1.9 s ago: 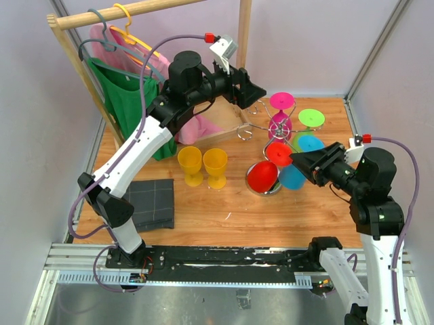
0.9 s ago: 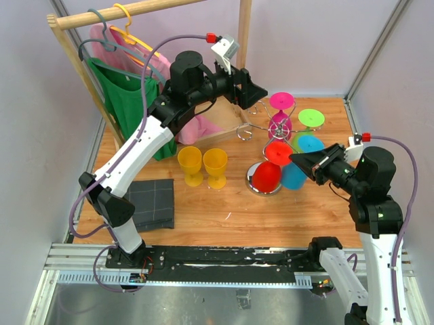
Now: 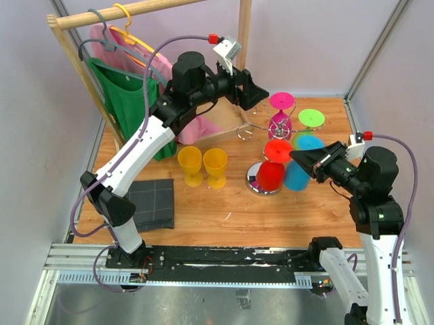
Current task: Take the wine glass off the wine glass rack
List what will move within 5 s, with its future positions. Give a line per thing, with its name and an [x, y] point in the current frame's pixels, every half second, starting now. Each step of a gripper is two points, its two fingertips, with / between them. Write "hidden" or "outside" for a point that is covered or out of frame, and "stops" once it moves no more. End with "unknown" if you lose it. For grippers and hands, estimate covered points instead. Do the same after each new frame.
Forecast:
red wine glass: [273, 167] [273, 167] [270, 168] [265, 169] [265, 167] [264, 166] [262, 167] [261, 165] [259, 162] [258, 160] [259, 158]
blue wine glass: [302, 165] [300, 165] [299, 165] [295, 168] [295, 169] [295, 169] stops
robot's right gripper: [291, 152]/[291, 152] [291, 152]/[291, 153] [287, 153]/[287, 153] [280, 152]/[280, 153] [280, 148]/[280, 149] [280, 147]/[280, 147] [276, 149]/[276, 149] [274, 147]/[274, 147] [271, 147]/[271, 147] [272, 144]/[272, 144] [274, 141]/[275, 142]

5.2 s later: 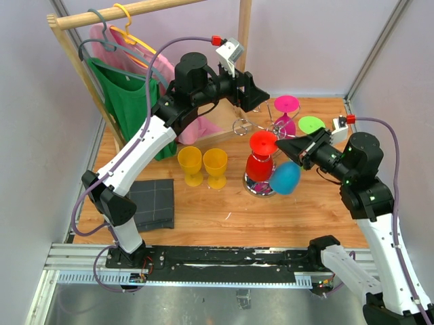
red wine glass: [260, 158] [268, 158] [270, 163] [266, 167] [257, 167] [248, 161] [253, 144] [264, 118] [271, 82] [270, 46] [254, 35]
robot's left gripper: [253, 81]/[269, 95] [253, 81]/[269, 95] [253, 81]/[270, 95] [254, 82]/[270, 96] [254, 82]/[270, 96] [252, 81]/[270, 95] [242, 73]/[264, 84] [224, 65]/[247, 71] [226, 65]/[246, 78] [215, 68]/[233, 80] [207, 76]/[220, 87]
robot's right gripper: [277, 142]/[277, 142] [283, 145]/[283, 145] [286, 150]/[286, 150] [282, 153]/[282, 154] [275, 150]/[275, 150] [271, 144]/[271, 144] [279, 134]/[279, 134] [294, 113]/[294, 113] [303, 89]/[303, 89] [298, 41]/[297, 42] [294, 33]/[294, 33]

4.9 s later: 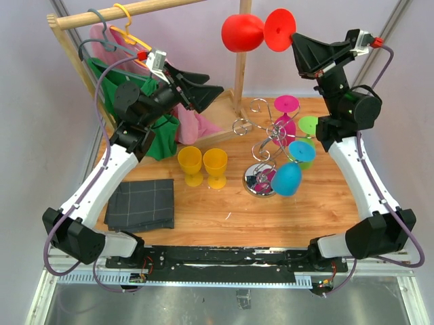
red wine glass: [255, 32] [246, 55] [244, 73] [242, 81] [240, 83] [233, 78] [227, 73] [225, 81] [213, 96] [200, 112] [196, 136]
robot's left gripper: [208, 76]/[222, 86] [208, 76]/[216, 95] [214, 80]/[217, 106] [214, 79]/[216, 105] [215, 85]/[215, 103] [213, 92]/[213, 94] [209, 92]/[208, 92] [208, 98]/[208, 99] [211, 125]/[211, 125] [192, 130]/[192, 130] [185, 149]/[185, 150]
robot's right gripper: [294, 33]/[293, 33] [287, 56]/[287, 56] [291, 74]/[290, 73] [288, 80]/[287, 80] [286, 80]/[285, 80] [286, 76]/[286, 76] [290, 75]/[277, 74] [333, 77]/[316, 70] [321, 77]/[323, 75] [317, 83]/[324, 83] [324, 81]/[338, 84]

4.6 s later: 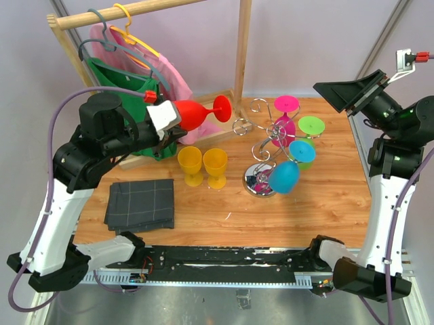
red wine glass: [195, 114] [196, 144] [195, 170] [193, 185] [192, 189] [195, 188] stops
robot's left gripper: [188, 131]/[188, 132] [184, 157]/[184, 158] [184, 181]/[184, 182] [180, 193]/[180, 194] [184, 193]/[183, 194] [191, 191]/[191, 192] [192, 188]/[192, 192] [195, 182]/[195, 190] [191, 179]/[192, 193] [195, 147]/[201, 175] [204, 105]/[223, 132]
robot's right gripper: [317, 83]/[324, 84] [327, 83]/[342, 87] [329, 85]/[346, 91] [330, 87]/[347, 93] [330, 88]/[348, 94] [331, 90]/[348, 95] [331, 90]/[349, 95] [331, 91]/[349, 96] [330, 94]/[347, 101] [333, 97]/[348, 109] [319, 119]/[328, 134]

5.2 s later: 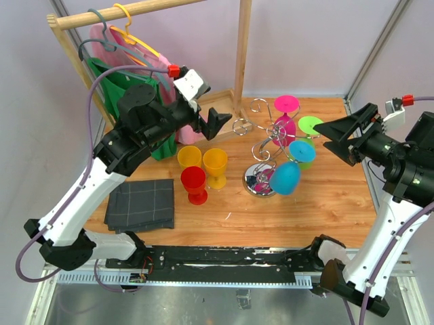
robot's left gripper: [210, 88]/[232, 113] [219, 66]/[238, 84] [228, 76]/[242, 94] [228, 79]/[243, 96] stops
robot's right gripper: [316, 127]/[325, 143] [314, 135]/[325, 153] [309, 148]/[316, 165] [310, 148]/[313, 160] [310, 151]/[311, 157] [311, 154]/[311, 156] stops

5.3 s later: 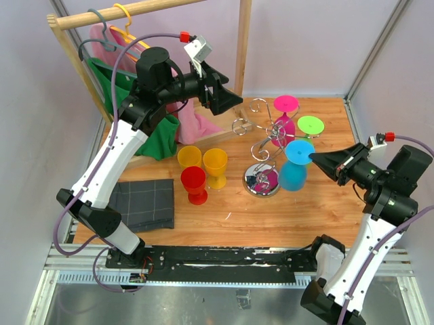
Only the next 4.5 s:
blue wine glass: [295, 167] [293, 167] [293, 165] [291, 164] [291, 161] [292, 158] [293, 158] [293, 157] [294, 156] [301, 160]
robot's right gripper: [311, 154]/[311, 155] [310, 156]/[310, 156] [311, 154]/[311, 154] [311, 152]/[311, 152] [312, 150]/[311, 151] [313, 148]/[313, 148] [310, 146]/[310, 146] [308, 142]/[308, 143] [311, 145]/[311, 146] [317, 148]/[317, 149]

